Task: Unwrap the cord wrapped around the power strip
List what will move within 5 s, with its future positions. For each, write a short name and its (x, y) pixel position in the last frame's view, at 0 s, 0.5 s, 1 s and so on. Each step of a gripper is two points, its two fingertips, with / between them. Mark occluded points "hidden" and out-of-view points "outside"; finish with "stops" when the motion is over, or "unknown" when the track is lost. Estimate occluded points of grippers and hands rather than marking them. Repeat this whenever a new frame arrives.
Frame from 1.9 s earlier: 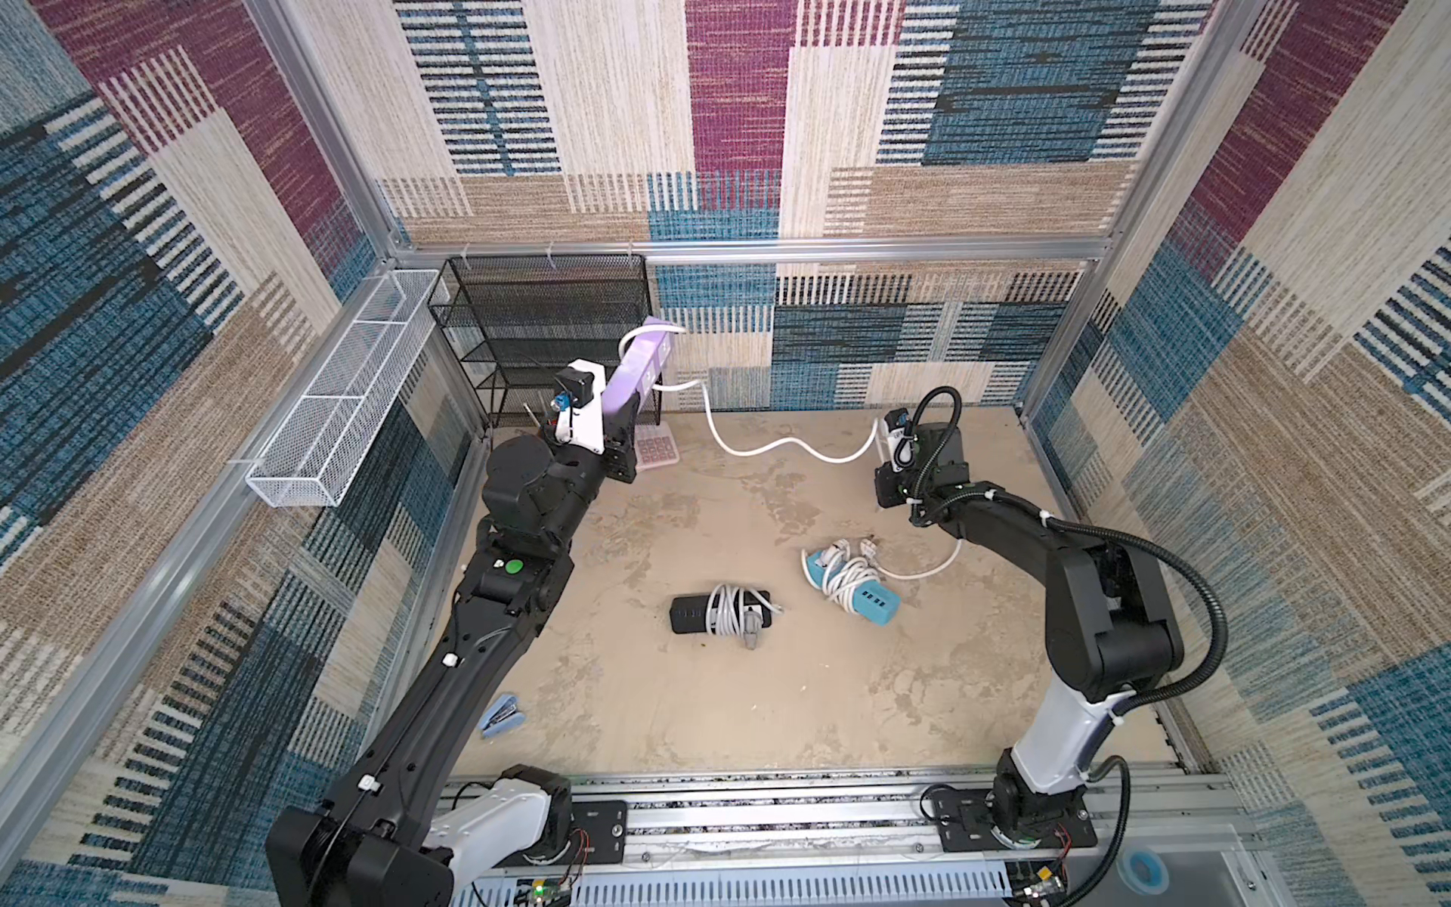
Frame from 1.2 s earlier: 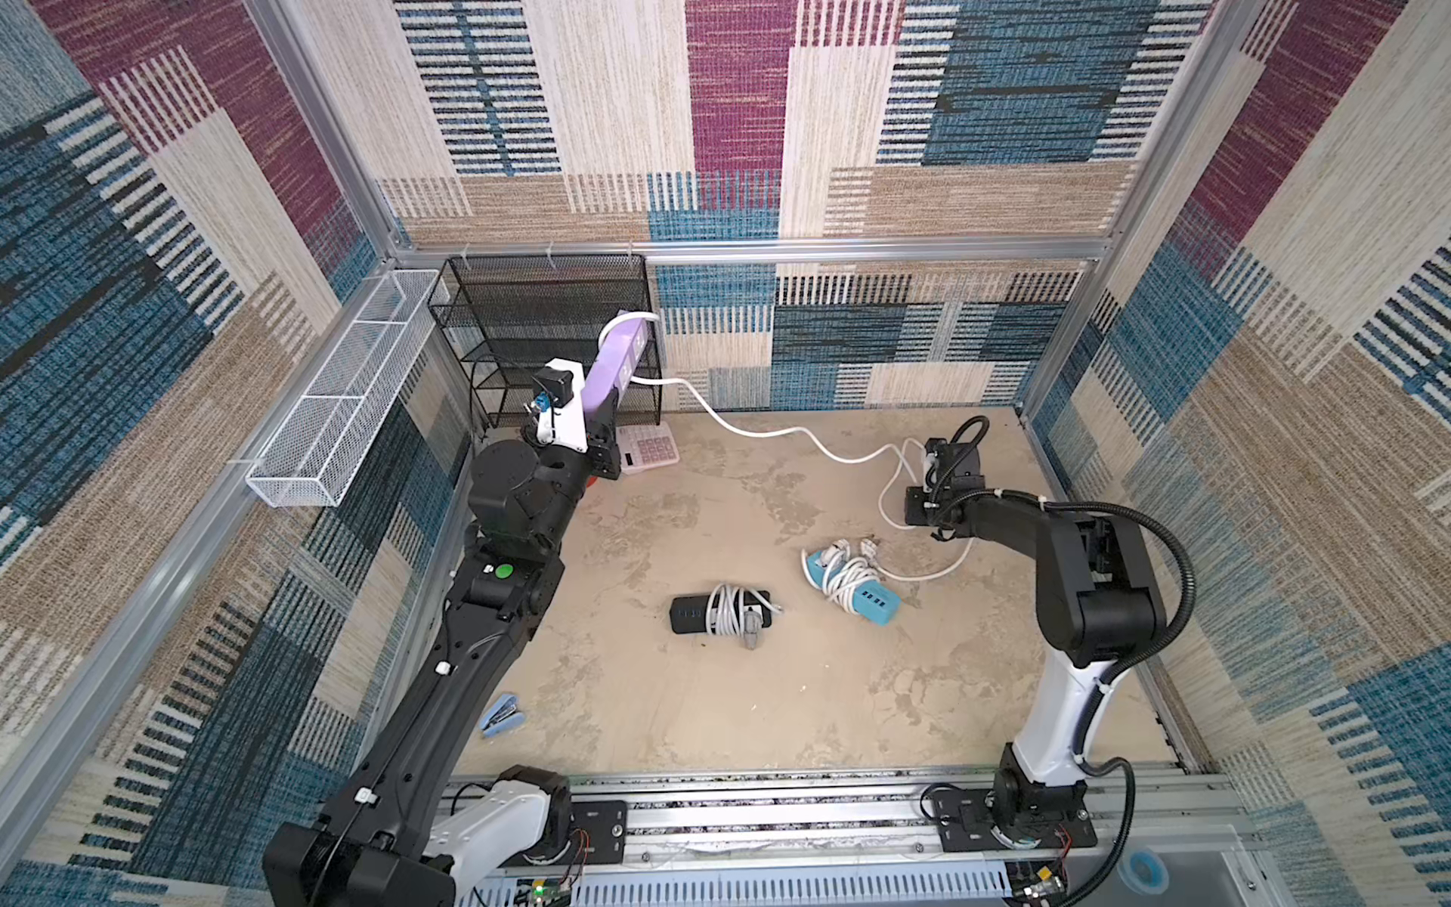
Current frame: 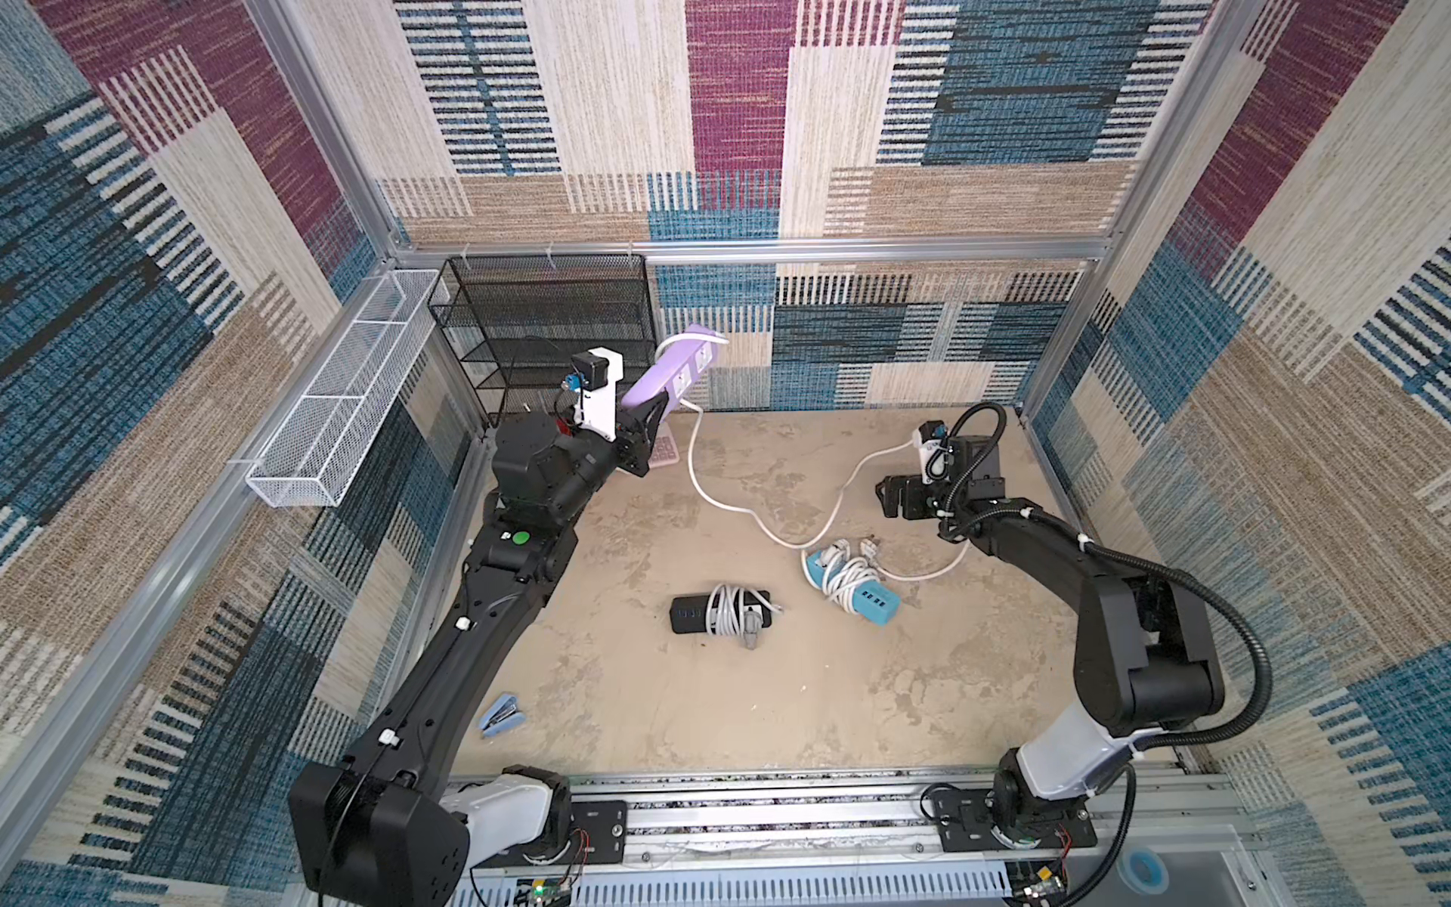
purple power strip with white cord: (671, 372) (699, 381) (731, 398) (744, 404) (745, 403) (746, 402) (748, 401) (743, 400) (703, 393) (686, 404) (689, 409)
robot's left gripper: (645, 387)/(665, 395) (672, 393)/(690, 403) (705, 403)/(719, 416) (714, 408)/(727, 421) (716, 408)/(729, 420) (716, 407)/(729, 420) (717, 406)/(729, 419) (709, 403)/(722, 415) (668, 395)/(686, 406) (653, 404)/(672, 414) (664, 405)/(682, 413)
robot's right gripper: (878, 488)/(927, 484) (839, 474)/(884, 453) (779, 485)/(814, 437) (747, 449)/(783, 402) (739, 422)/(764, 391) (748, 412)/(751, 408) (787, 373)/(790, 370) (866, 362)/(870, 360) (872, 428)/(876, 426) (855, 443)/(858, 442) (849, 454)/(857, 451)

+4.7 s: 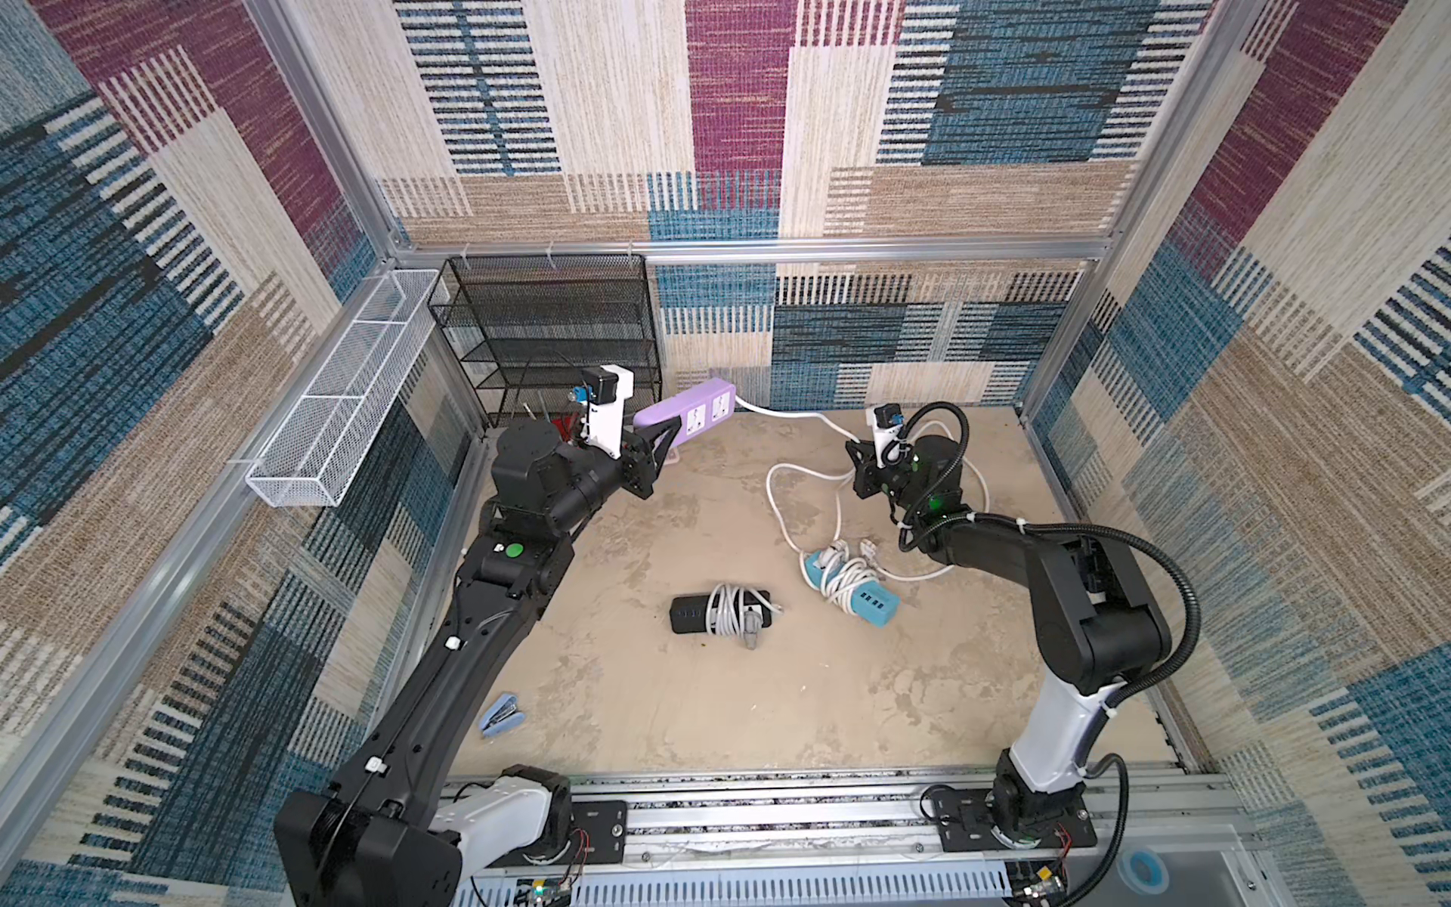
purple power strip with white cord: (685, 413) (692, 407) (698, 401) (734, 422) (742, 427) (747, 428) (765, 428) (827, 436) (888, 444) (927, 452) (931, 461)
robot's left gripper: (656, 409)/(675, 418) (665, 397)/(683, 405) (679, 395)/(697, 402) (711, 410)/(727, 419) (720, 417)/(735, 426) (725, 418)/(741, 427) (725, 415)/(740, 424) (690, 403)/(742, 430) stops
robot's right gripper: (850, 445)/(854, 444) (839, 470)/(882, 454) (814, 487)/(860, 441) (783, 453)/(822, 390) (751, 461)/(782, 397) (747, 443)/(764, 405) (748, 448)/(762, 415) (797, 420)/(818, 397) (895, 438)/(921, 433) (921, 473)/(946, 474) (922, 479)/(946, 480)

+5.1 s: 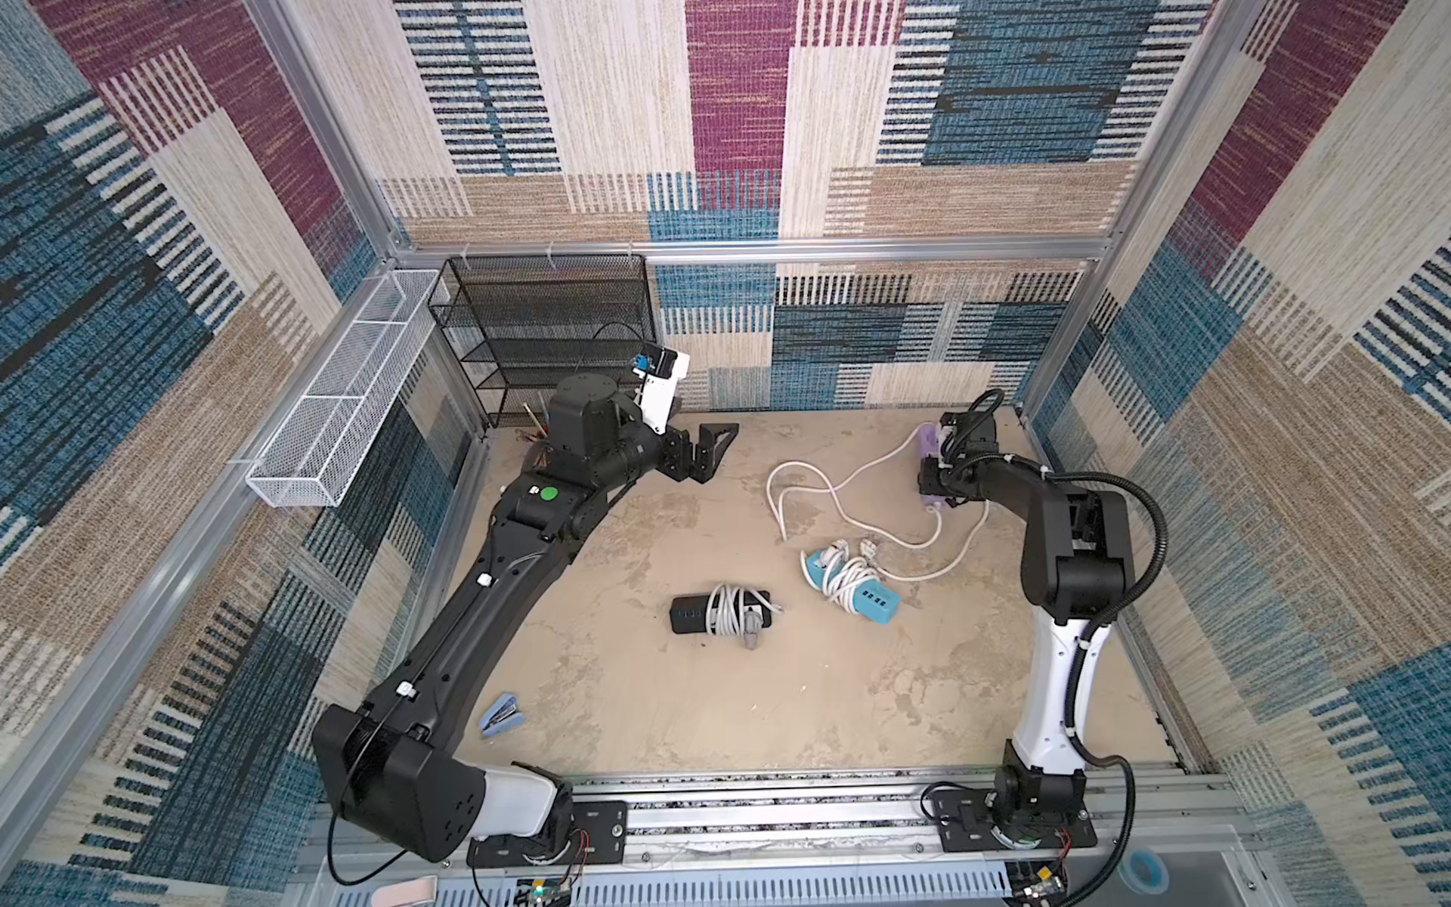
robot's left gripper: (684, 403)/(737, 429) (683, 403)/(736, 429) (681, 403)/(735, 428) (657, 395)/(716, 418) (634, 394)/(696, 413) stops
robot's right gripper: (922, 479)/(946, 481) (914, 480)/(963, 483) (896, 460)/(947, 456) (828, 477)/(876, 458) (793, 515)/(831, 487) (775, 559)/(805, 530) (760, 592)/(785, 563) (743, 615)/(768, 585) (728, 625)/(752, 594) (728, 624)/(743, 604) (726, 609)/(735, 596)

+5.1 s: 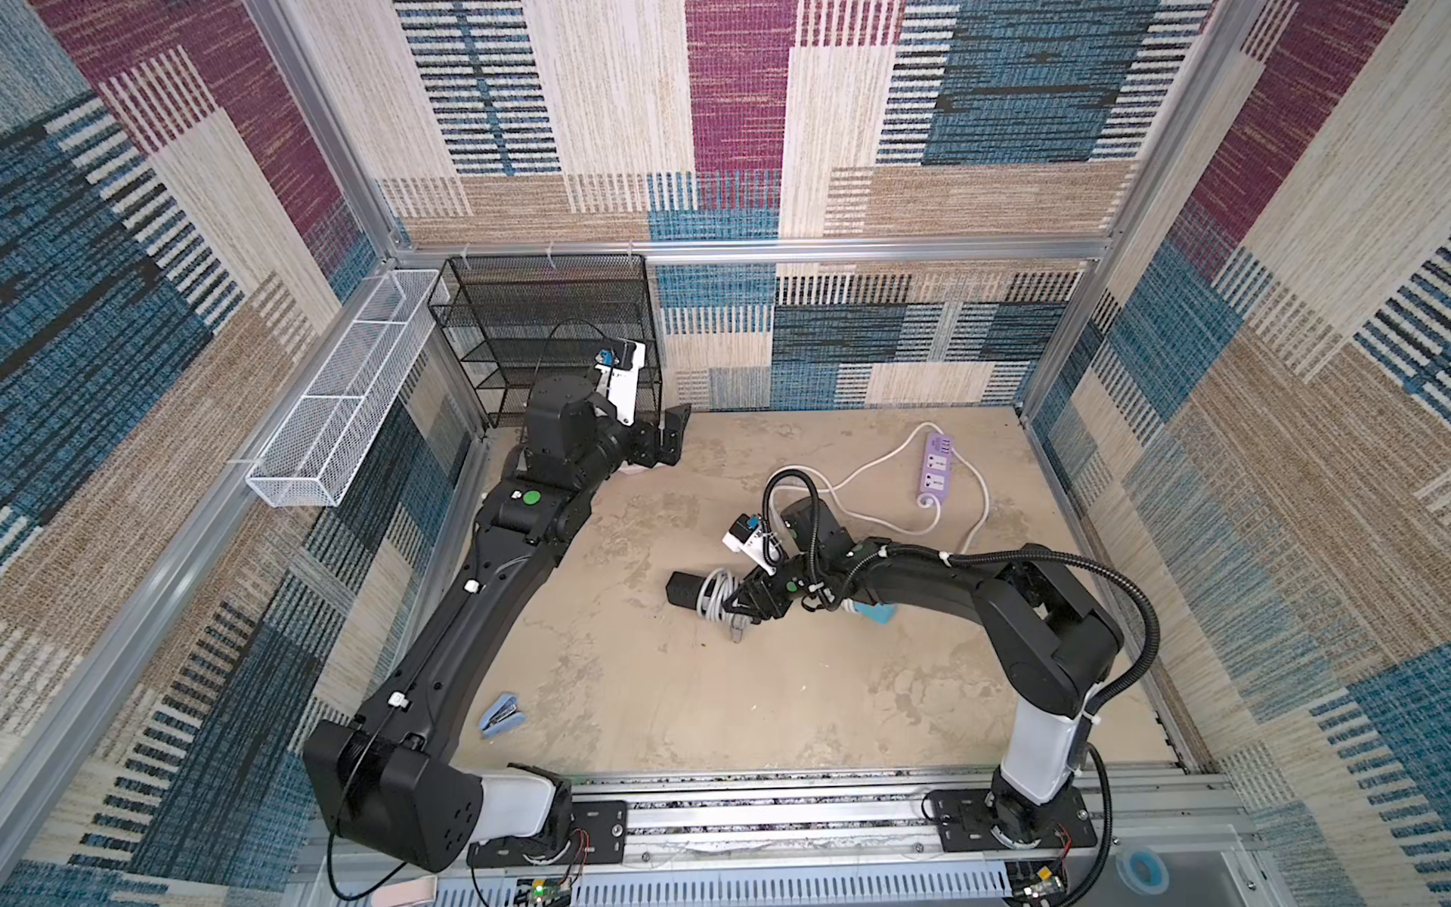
black power strip with white cord: (717, 596) (747, 544) (787, 495) (786, 494) (783, 489) (781, 486) (762, 472) (746, 437) (741, 423) (738, 419) (731, 415)
robot's left gripper: (625, 391)/(688, 408) (630, 394)/(691, 414) (681, 418)/(719, 453) (732, 444)/(751, 481) (747, 459)/(761, 490) (757, 475)/(761, 489) (735, 465)/(746, 480) (715, 436)/(732, 449) (711, 425)/(729, 439) stops
robot's right gripper: (725, 606)/(736, 594) (758, 545)/(766, 535) (809, 516)/(811, 507) (813, 508)/(810, 498) (810, 502)/(806, 492) (810, 506)/(804, 495) (829, 460)/(856, 426) (798, 464)/(838, 431) (785, 439)/(810, 419) (778, 437)/(788, 429) (782, 433)/(788, 428)

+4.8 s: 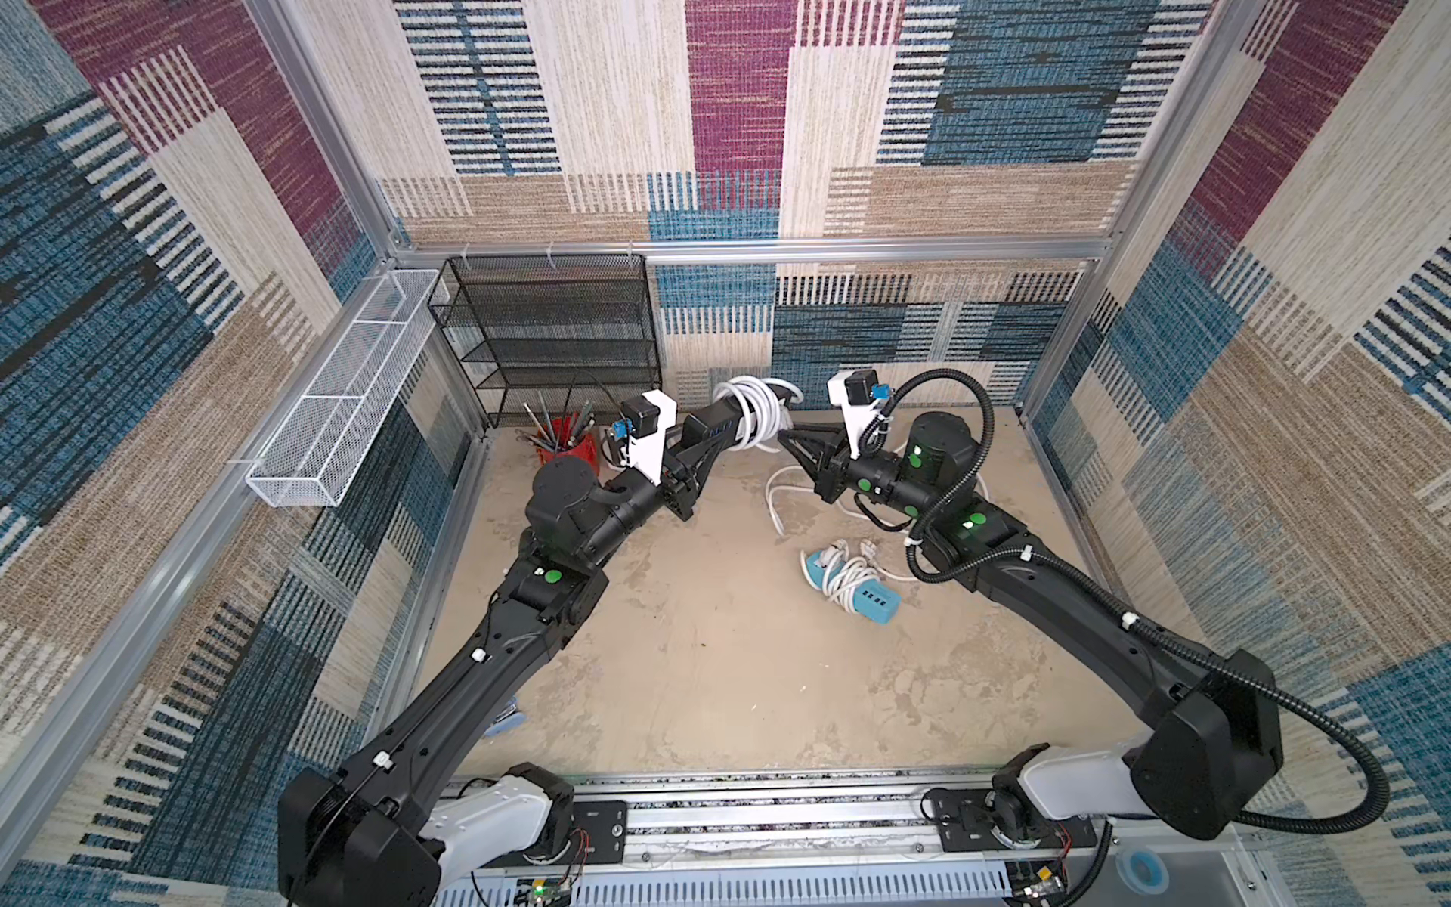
robot's right gripper: (782, 433)/(787, 429) (760, 431)/(768, 426) (787, 435)/(794, 430) (804, 441)/(810, 435) (772, 434)/(781, 429) (806, 438)/(814, 432) (805, 439)/(812, 433) (776, 430)/(784, 425) (817, 432)/(824, 426) (823, 434)/(830, 428) (783, 489)/(787, 479)

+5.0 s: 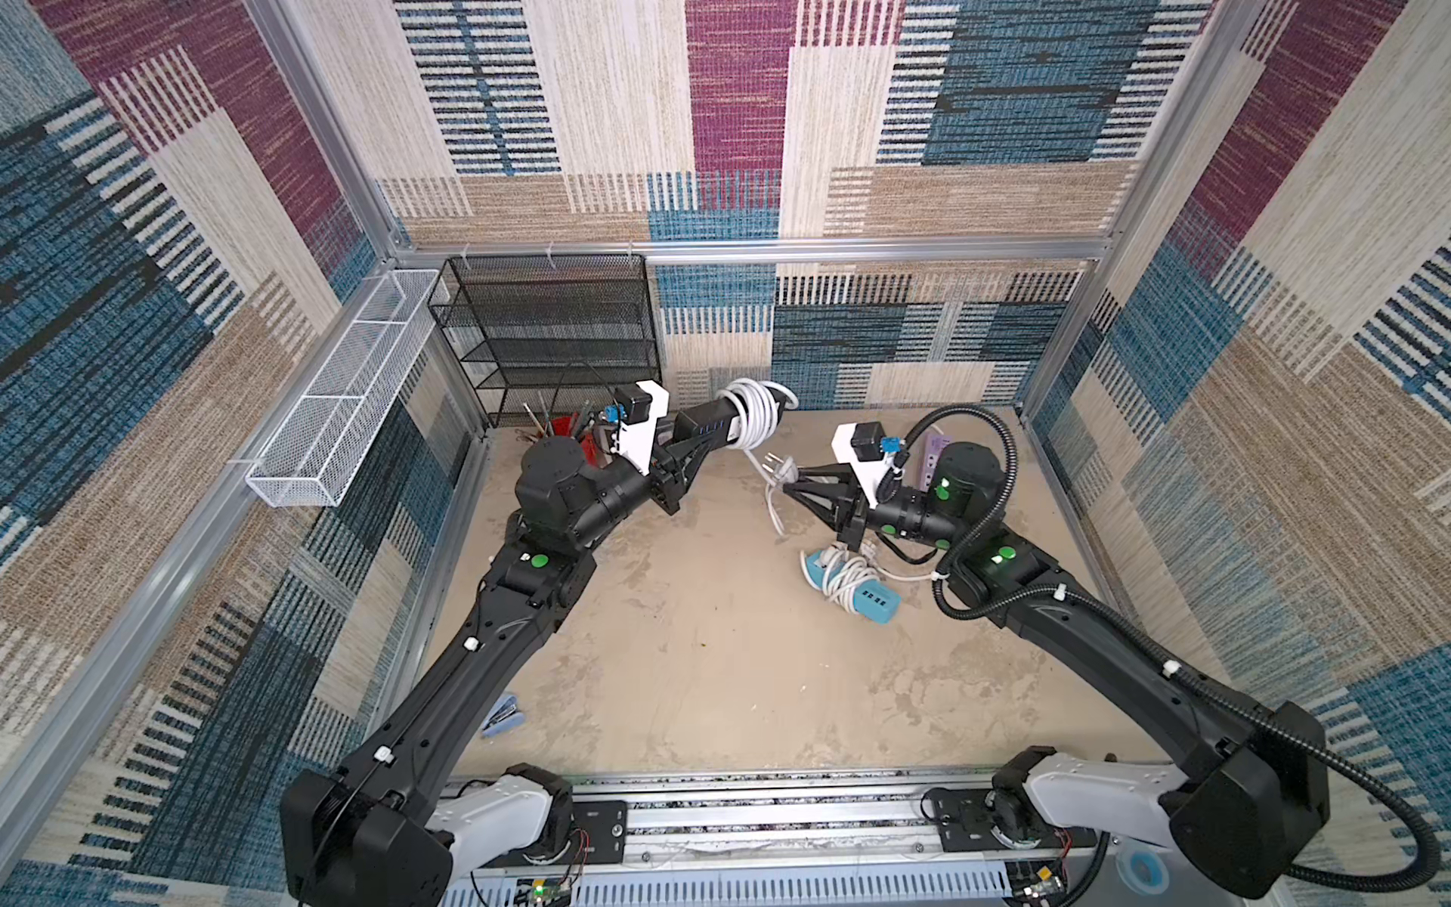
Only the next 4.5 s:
black power strip with white cord: (730, 419) (721, 415) (717, 406) (725, 401) (745, 403) (762, 411) (776, 422) (781, 429) (777, 432) (754, 420)
robot's left gripper: (695, 419)/(713, 433) (691, 417)/(708, 429) (683, 411)/(701, 423) (691, 406)/(707, 419) (705, 399)/(715, 412) (720, 406)/(726, 422) (735, 417)/(739, 434) (739, 420)/(742, 437) (743, 425)/(746, 442) (722, 415)/(730, 432)
robot's right gripper: (783, 489)/(787, 479) (753, 509)/(757, 496) (787, 505)/(813, 452) (805, 491)/(825, 446) (796, 473)/(807, 422) (790, 448)/(797, 409) (790, 426)/(791, 415) (809, 394)/(809, 390) (862, 350)/(865, 346) (919, 387)/(923, 383)

